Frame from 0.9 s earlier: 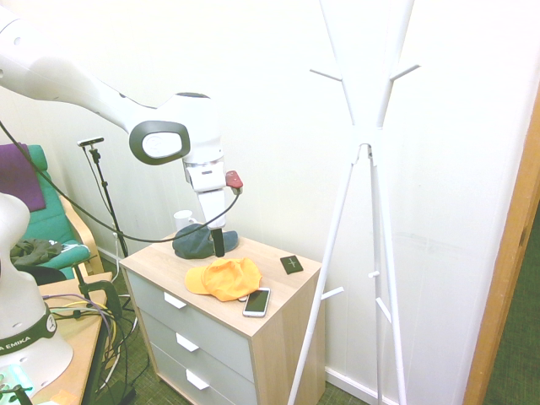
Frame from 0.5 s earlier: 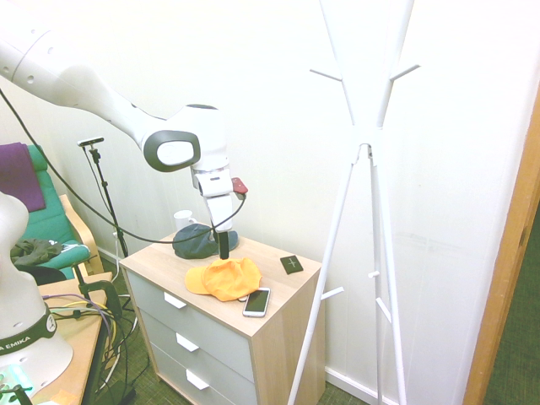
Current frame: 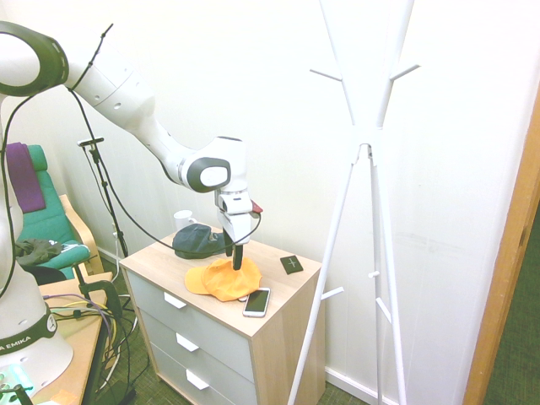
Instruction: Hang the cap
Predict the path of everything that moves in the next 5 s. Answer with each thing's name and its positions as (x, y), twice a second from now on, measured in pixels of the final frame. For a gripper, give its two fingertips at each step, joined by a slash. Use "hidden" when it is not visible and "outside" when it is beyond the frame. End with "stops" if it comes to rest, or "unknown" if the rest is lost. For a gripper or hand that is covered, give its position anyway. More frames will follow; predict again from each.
yellow baseball cap: (224, 279) (224, 279) (224, 279) (224, 279) (225, 280) (225, 281) (225, 279) (231, 266) (250, 225) (260, 162) (261, 86)
gripper: (238, 263)/(230, 251) (239, 269)/(230, 259) (243, 261)/(233, 252) (245, 263)/(235, 253) (243, 264)/(235, 257) (241, 265)/(238, 262) (238, 260)/(237, 259) (232, 237)/(231, 236) (246, 192)/(245, 193) (256, 113)/(255, 116) (245, 45)/(245, 49)

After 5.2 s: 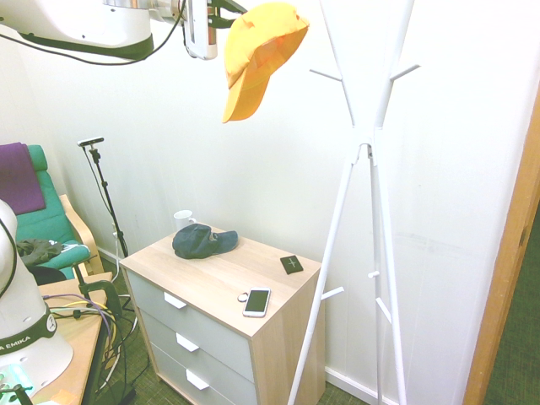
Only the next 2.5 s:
yellow baseball cap: (261, 56) (289, 94) (304, 112) (307, 119) (313, 128) (310, 129)
gripper: (244, 17)/(244, 22) (279, 47)/(278, 51) (289, 77)/(288, 80) (286, 73)/(283, 90) (283, 69)/(277, 103) (260, 91)/(247, 107)

